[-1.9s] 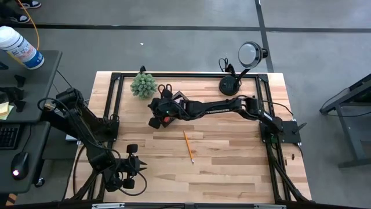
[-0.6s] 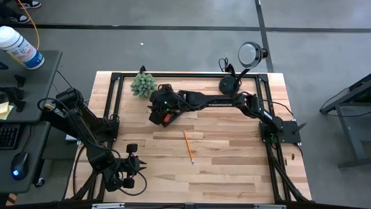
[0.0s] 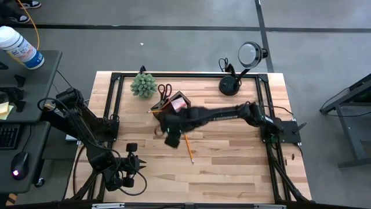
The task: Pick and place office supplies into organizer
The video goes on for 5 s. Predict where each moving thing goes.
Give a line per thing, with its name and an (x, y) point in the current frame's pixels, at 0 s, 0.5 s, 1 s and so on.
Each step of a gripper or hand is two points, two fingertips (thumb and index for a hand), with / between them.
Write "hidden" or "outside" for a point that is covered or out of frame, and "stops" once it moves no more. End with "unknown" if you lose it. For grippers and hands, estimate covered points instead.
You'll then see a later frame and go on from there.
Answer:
robot's left gripper: (146, 164)/(146, 166) (144, 167)/(143, 169) stops
robot's right gripper: (171, 131)/(173, 127) (181, 144)/(185, 141) (185, 148)/(189, 146) (189, 161)/(193, 160) (192, 162)/(195, 161) (193, 161)/(195, 160) (193, 163)/(195, 162) (193, 162)/(195, 161) (192, 164)/(194, 163) stops

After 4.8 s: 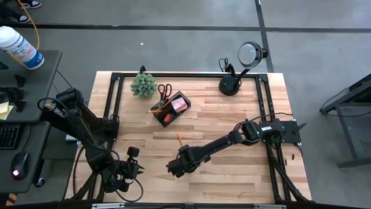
orange pencil: (184, 149) (182, 149) (181, 149) (179, 151) (177, 152) (174, 153) (170, 154) (169, 157) (167, 159) stops
robot's left gripper: (144, 169)/(143, 172) (144, 169)/(143, 172) (147, 169)/(147, 171) (152, 166)/(152, 168) (153, 161)/(153, 163) (159, 162)/(159, 164) (162, 160)/(161, 162) (165, 157)/(164, 159) (168, 155)/(162, 164) (171, 153)/(167, 161) (167, 158)/(166, 158)
robot's right gripper: (192, 164)/(192, 164) (191, 164)/(191, 164) (189, 160)/(189, 160) (187, 162)/(187, 162) (184, 162)/(184, 162) (184, 163)/(184, 163) (184, 166)/(184, 166) (182, 167)/(182, 167) (180, 168)/(180, 168) (176, 169)/(176, 169) (174, 169)/(174, 169)

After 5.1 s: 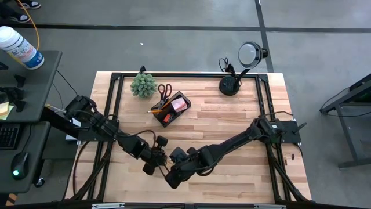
orange pencil: (169, 161) (178, 156) (181, 129) (184, 102) (178, 95) (170, 94) (165, 93) stops
robot's left gripper: (166, 158)/(166, 158) (174, 152)/(174, 152) (180, 138)/(180, 138) (180, 103)/(180, 103) (184, 101)/(184, 101) (177, 96)/(177, 96) (168, 94)/(168, 94) stops
robot's right gripper: (173, 169)/(173, 169) (183, 159)/(186, 157) (209, 138)/(213, 135) (213, 132)/(217, 128) (213, 132)/(217, 128) (213, 133)/(216, 129) (212, 132)/(215, 128) (207, 133)/(210, 128) (204, 122)/(207, 117) (187, 113)/(191, 109) (185, 108)/(187, 104)

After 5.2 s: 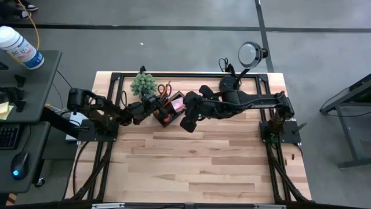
orange pencil: (164, 92) (167, 100) (177, 96) (187, 92) (191, 91) hidden hidden (191, 91) stops
human hand: outside outside outside outside outside outside outside outside (217, 204)/(233, 203) (207, 194)/(230, 193) (204, 196)/(229, 191)
robot's left gripper: (167, 94)/(167, 94) (166, 93)/(168, 95) (167, 95)/(168, 95) (168, 96)/(168, 96) (168, 94)/(168, 94) (169, 91)/(171, 93) (167, 90)/(168, 92) (163, 99)/(163, 99) (152, 85)/(152, 85) (148, 81)/(149, 81) (149, 82)/(149, 82)
robot's right gripper: (184, 109)/(186, 104) (183, 109)/(186, 105) (183, 109)/(186, 105) (183, 109)/(186, 105) (187, 106)/(190, 101) (188, 106)/(191, 101) (190, 92)/(192, 88) (191, 91)/(191, 87) (196, 89)/(195, 85) (194, 85)/(193, 81) (193, 89)/(191, 86)

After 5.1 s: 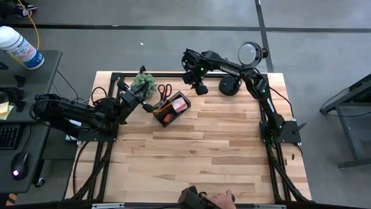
orange pencil: (191, 91) (191, 91) (191, 91) (193, 91) (186, 77) (174, 83) (162, 94) (161, 105) (160, 110) stops
human hand: (204, 196)/(228, 191) (198, 194)/(224, 189) (197, 193)/(219, 189) (200, 196)/(217, 192) outside outside outside outside outside outside outside
robot's left gripper: (149, 82)/(150, 82) (149, 82)/(150, 82) (150, 83)/(150, 83) (151, 83)/(151, 83) (147, 81)/(147, 81) (136, 76)/(136, 76) (137, 77)/(137, 77) (139, 77)/(139, 78) stops
robot's right gripper: (192, 89)/(190, 85) (190, 91)/(186, 85) (191, 96)/(188, 91) (191, 92)/(190, 91) (183, 78)/(183, 77) (155, 84)/(155, 84) (149, 96)/(150, 95) (156, 102)/(156, 101) (157, 108)/(157, 106) (159, 110)/(158, 104) (166, 106)/(166, 100)

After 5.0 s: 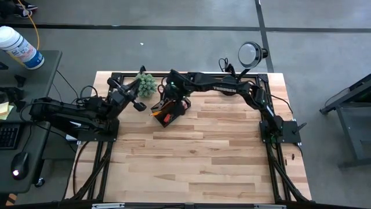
robot's left gripper: (140, 79)/(141, 79) (137, 92)/(137, 92) (138, 108)/(138, 108) (139, 113)/(139, 113) (143, 116)/(143, 116) (145, 118)/(145, 118) stops
robot's right gripper: (168, 106)/(167, 100) (183, 111)/(183, 111) (191, 115)/(191, 115) (215, 119)/(215, 119) (230, 122)/(230, 122) (227, 112)/(227, 112) (234, 114)/(234, 114) (235, 117)/(235, 117) (232, 119)/(232, 119) stops

